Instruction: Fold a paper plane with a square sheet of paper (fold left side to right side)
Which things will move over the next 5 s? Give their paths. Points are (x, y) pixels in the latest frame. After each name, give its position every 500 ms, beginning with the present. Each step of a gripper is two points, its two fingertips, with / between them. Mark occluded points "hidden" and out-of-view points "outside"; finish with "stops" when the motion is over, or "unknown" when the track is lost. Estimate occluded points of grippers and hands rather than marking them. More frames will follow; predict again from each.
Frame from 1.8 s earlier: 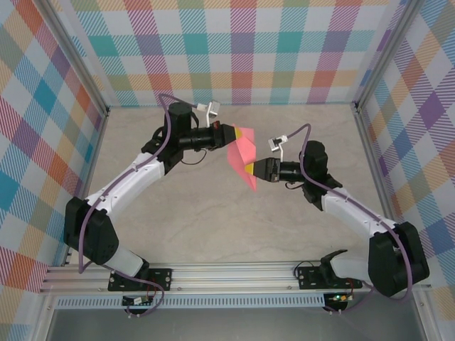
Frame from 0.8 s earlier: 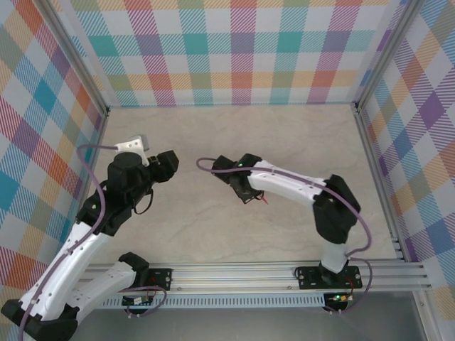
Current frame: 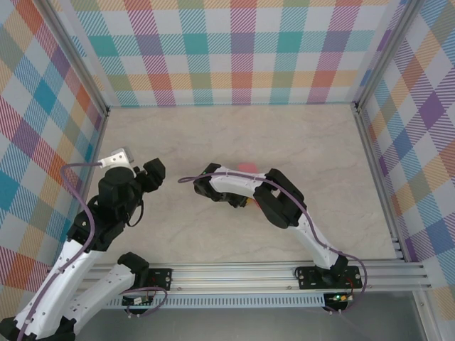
pink folded paper: (250, 183) (250, 184) (250, 185) (251, 188) (251, 191) (249, 195) (249, 195) (247, 196) (249, 198) stops
robot's left gripper: (139, 168)/(157, 160) (165, 171)/(183, 163) (222, 182)/(233, 176) (242, 176)/(247, 173) (241, 181)/(242, 181) (242, 179)/(242, 179) (242, 180)/(242, 180) (239, 178)/(242, 177) (227, 169)/(232, 169) (242, 200)/(249, 202) (246, 215)/(258, 223)
robot's right gripper: (252, 196)/(256, 190) (243, 206)/(263, 194) (262, 191)/(282, 193) (273, 186)/(284, 194) (269, 176)/(278, 182) (256, 180)/(264, 185) (252, 182)/(257, 185) (255, 184)/(256, 184) (254, 186)/(257, 187) (256, 187)/(256, 188) (252, 188)/(253, 189)

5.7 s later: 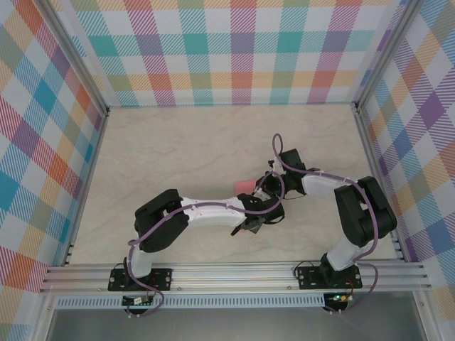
pink folded paper: (247, 201) (247, 201) (248, 201) (246, 199) (244, 197) (242, 195) stops
robot's left gripper: (242, 212)/(250, 218) (243, 214)/(248, 218) (246, 215)/(246, 215) (245, 209)/(245, 209) (245, 209)/(245, 209) (244, 207)/(244, 207) (243, 205)/(243, 205) (242, 207)/(242, 207) (242, 207)/(243, 207) (240, 206)/(245, 204) (227, 197)/(235, 192)
robot's right gripper: (254, 190)/(255, 190) (254, 190)/(257, 191) (265, 176)/(274, 180) (270, 189)/(281, 195) (257, 192)/(267, 197) (248, 194)/(257, 199) (244, 191)/(252, 195) (243, 190)/(250, 193) stops

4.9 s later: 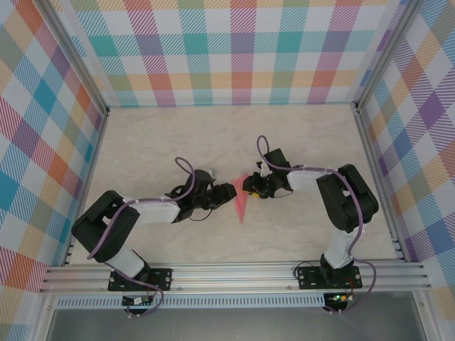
robot's left gripper: (228, 197)/(236, 192) (231, 196)/(237, 191) (233, 192)/(237, 190) stops
robot's right gripper: (243, 190)/(249, 193) (243, 190)/(249, 193) (243, 190)/(249, 193) (243, 191)/(249, 193) (241, 190)/(249, 193) (240, 175)/(252, 182) (236, 171)/(248, 179) stops

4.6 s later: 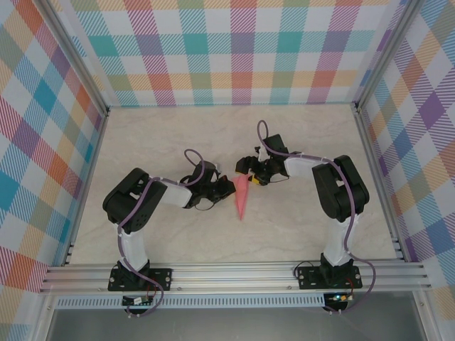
robot's left gripper: (235, 189)/(235, 189) (234, 190)/(234, 190) (233, 190)/(233, 190) (234, 190)/(234, 190) (234, 190)/(234, 190) (234, 190)/(234, 190) (234, 190)/(234, 190) (227, 191)/(229, 190) (244, 197)/(245, 197) (247, 205)/(247, 205) (245, 209)/(245, 208)
robot's right gripper: (236, 172)/(248, 179) (236, 172)/(248, 179) (236, 171)/(247, 178) (235, 174)/(239, 176) (237, 184)/(241, 186) (238, 185)/(242, 187) (240, 188)/(243, 190) stops

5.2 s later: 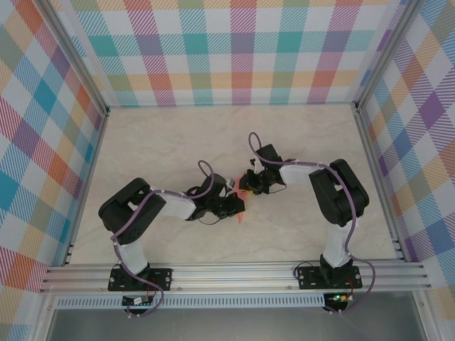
robot's right gripper: (240, 189)/(244, 190) (240, 189)/(243, 190) (245, 196)/(247, 196) (240, 197)/(241, 197) (240, 195)/(241, 195) (241, 194)/(242, 194) (243, 186)/(245, 187) (249, 172)/(250, 173) (255, 166)/(257, 167) (241, 185)/(242, 186) (242, 185)/(244, 185)

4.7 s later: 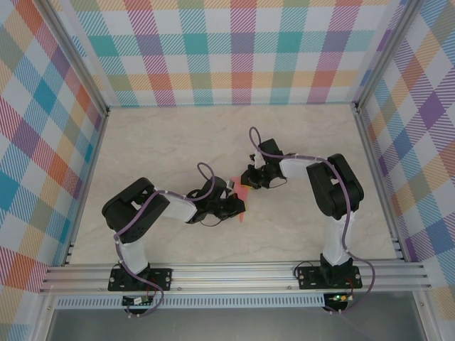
robot's left gripper: (246, 210)/(246, 210) (245, 212)/(245, 212) (244, 215)/(244, 215) (240, 221)/(240, 221) (248, 215)/(248, 215) (245, 222)/(245, 222) (243, 224)/(243, 224) (243, 207)/(243, 207) stops
robot's right gripper: (241, 185)/(242, 185) (242, 185)/(244, 186) (243, 185)/(244, 186) (243, 185)/(244, 186) (243, 185)/(244, 186) (243, 185)/(244, 186) (242, 183)/(243, 184) (242, 182)/(244, 183) (242, 182)/(244, 183) (244, 187)/(244, 187) (240, 197)/(240, 197)

